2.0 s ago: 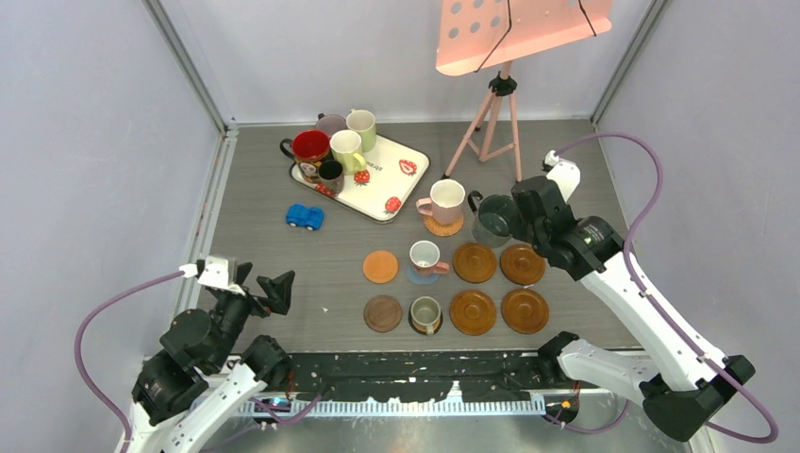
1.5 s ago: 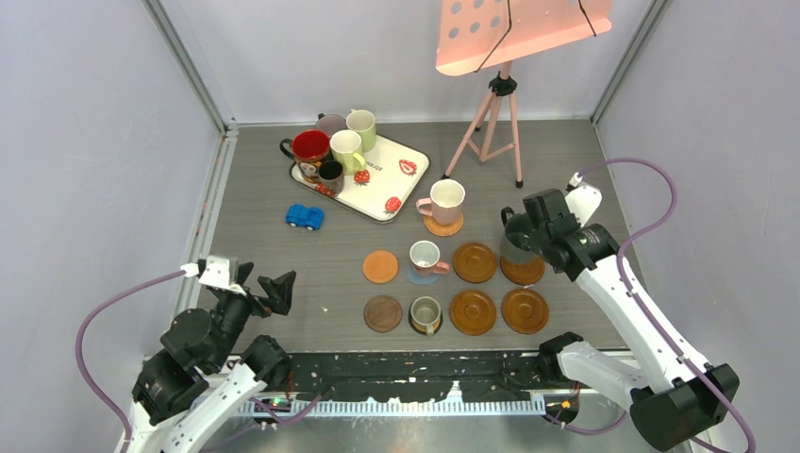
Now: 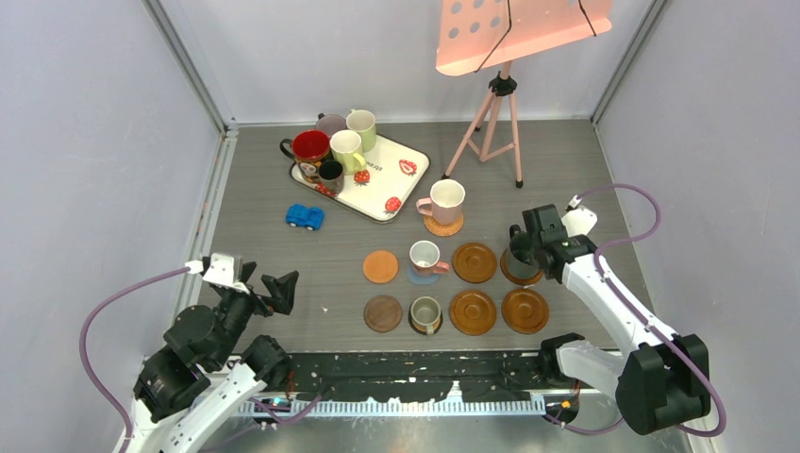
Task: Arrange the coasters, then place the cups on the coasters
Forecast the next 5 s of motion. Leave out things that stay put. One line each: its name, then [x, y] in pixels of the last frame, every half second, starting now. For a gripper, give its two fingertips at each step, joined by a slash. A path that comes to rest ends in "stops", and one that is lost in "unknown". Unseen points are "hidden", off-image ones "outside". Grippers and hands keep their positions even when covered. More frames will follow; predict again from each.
robot's left gripper: [256, 262]/[296, 270] [256, 262]/[296, 270] [256, 262]/[296, 270] [259, 260]/[301, 266] [259, 238]/[303, 240] [243, 212]/[284, 200] [255, 177]/[278, 158] [271, 152]/[289, 136] [289, 164]/[302, 153] [289, 157]/[299, 150] [296, 156]/[300, 153]
robot's right gripper: [544, 259]/[548, 262] [544, 258]/[549, 261] [540, 249]/[554, 259] [525, 215]/[549, 226] [492, 214]/[525, 220] [481, 216]/[512, 218] [476, 217]/[506, 219] [469, 216]/[500, 219] [464, 219]/[496, 221] stops

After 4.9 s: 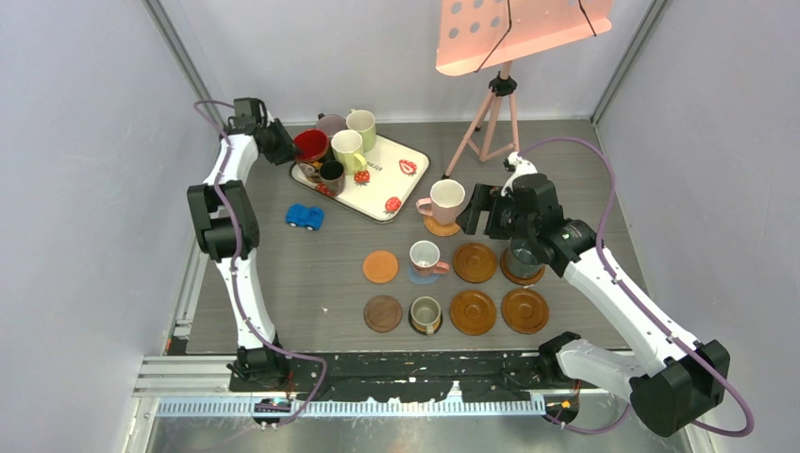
black mug with red interior: [310, 153] [308, 149] [299, 146] [296, 182] [315, 243] [324, 273] stops
robot's left gripper: [296, 157]/[302, 153] [292, 158]/[295, 156] [279, 145]/[282, 143] [268, 176]/[272, 174] [301, 250]/[305, 249] [298, 271]/[302, 270] [292, 260]/[315, 254] [266, 236]/[307, 233] [251, 261]/[293, 257] [243, 263]/[286, 259] [243, 263]/[286, 260]
robot's right gripper: [458, 220]/[489, 223] [459, 220]/[490, 222] [458, 216]/[489, 219] [460, 219]/[491, 221] [454, 228]/[485, 228] [448, 235]/[478, 234] [428, 235]/[458, 232] [379, 238]/[405, 234] [337, 238]/[360, 233] [332, 251]/[351, 245] [335, 265]/[348, 260]

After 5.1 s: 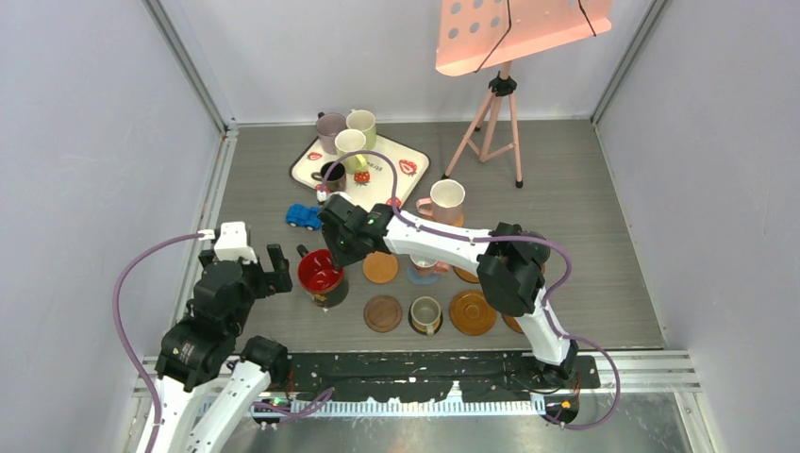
black mug with red interior: [322, 277] [326, 267] [338, 241] [376, 223] [458, 223] [481, 229] [481, 243] [478, 245] stops
robot's right gripper: [336, 263]/[345, 260] [343, 260]/[346, 259] [349, 240]/[352, 239] [404, 212]/[407, 211] [496, 220]/[499, 220] [507, 229]/[511, 230] [506, 244]/[509, 245] [501, 245]/[504, 245] stops

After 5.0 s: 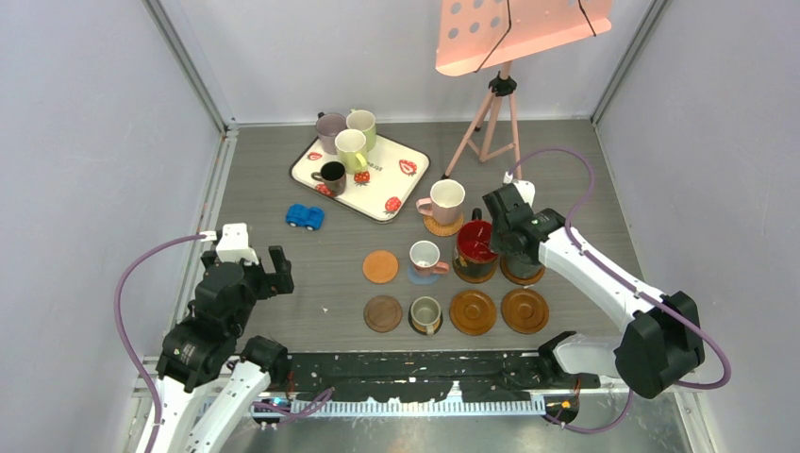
robot's left gripper: [246, 264]/[288, 261] [246, 264]/[288, 261] [246, 264]/[288, 261] [246, 264]/[288, 261] [246, 265]/[289, 261] [249, 263]/[291, 260] [271, 231]/[310, 224] [290, 181]/[315, 170] [310, 178]/[326, 170] [320, 176]/[328, 171] [321, 175]/[325, 173]
robot's right gripper: [499, 246]/[503, 246] [499, 244]/[503, 245] [500, 245]/[503, 246] [501, 247]/[504, 247] [495, 242]/[506, 244] [486, 222]/[508, 226] [454, 223]/[490, 222] [451, 228]/[484, 225] [445, 231]/[478, 229] stops

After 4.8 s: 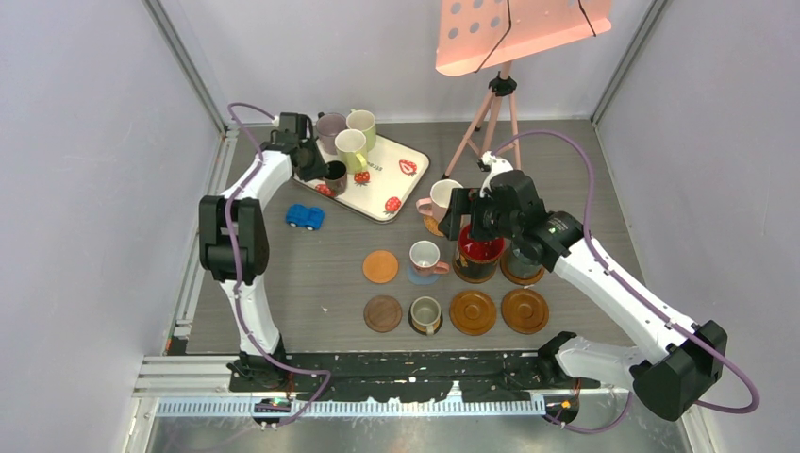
small dark brown cup: [334, 176] [333, 177] [333, 179] [325, 175] [346, 209] [369, 243] [378, 254] stops
robot's left gripper: [321, 174]/[326, 172] [320, 179]/[327, 176] [322, 177]/[323, 177] [310, 172]/[312, 172] [335, 216]/[337, 216] [361, 239]/[363, 239] [367, 251]/[369, 251] [366, 249]/[369, 249] [353, 239]/[375, 245] [315, 182]/[355, 182] [314, 151]/[341, 145]
robot's right gripper: [441, 226]/[474, 225] [442, 228]/[475, 225] [448, 226]/[483, 223] [460, 225]/[496, 222] [474, 226]/[512, 224] [480, 230]/[517, 227] [480, 234]/[517, 231] [483, 232]/[521, 230] [483, 232]/[521, 229] [475, 230]/[512, 227] [466, 229]/[502, 226]

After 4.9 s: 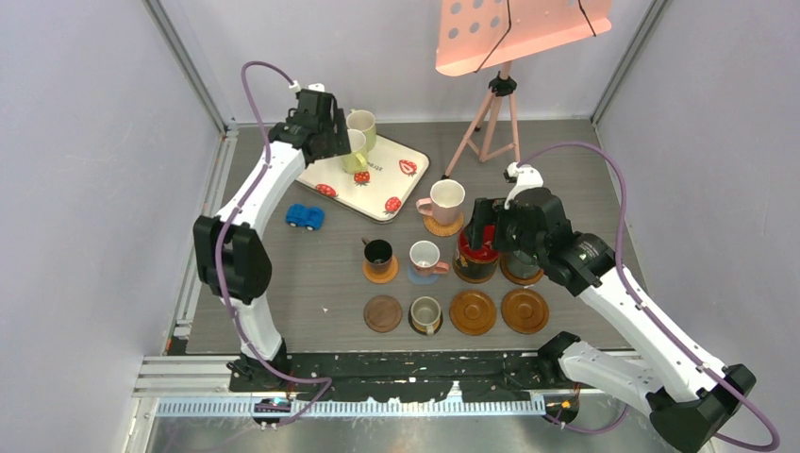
yellow-green mug with white interior: [352, 150] [352, 150] [351, 151] [343, 155] [335, 159] [353, 250] [362, 282] [369, 293] [376, 302] stops
robot's left gripper: [311, 153]/[341, 147] [322, 151]/[342, 143] [331, 155]/[346, 148] [336, 161]/[338, 160] [317, 157]/[319, 157] [330, 232]/[332, 232] [342, 271]/[344, 271] [355, 281]/[357, 282] [361, 290]/[363, 291] stops
robot's right gripper: [466, 231]/[503, 228] [464, 228]/[501, 225] [465, 230]/[502, 226] [465, 230]/[502, 226] [472, 236]/[508, 232] [476, 247]/[511, 241] [486, 251]/[523, 245] [491, 252]/[528, 247] stops

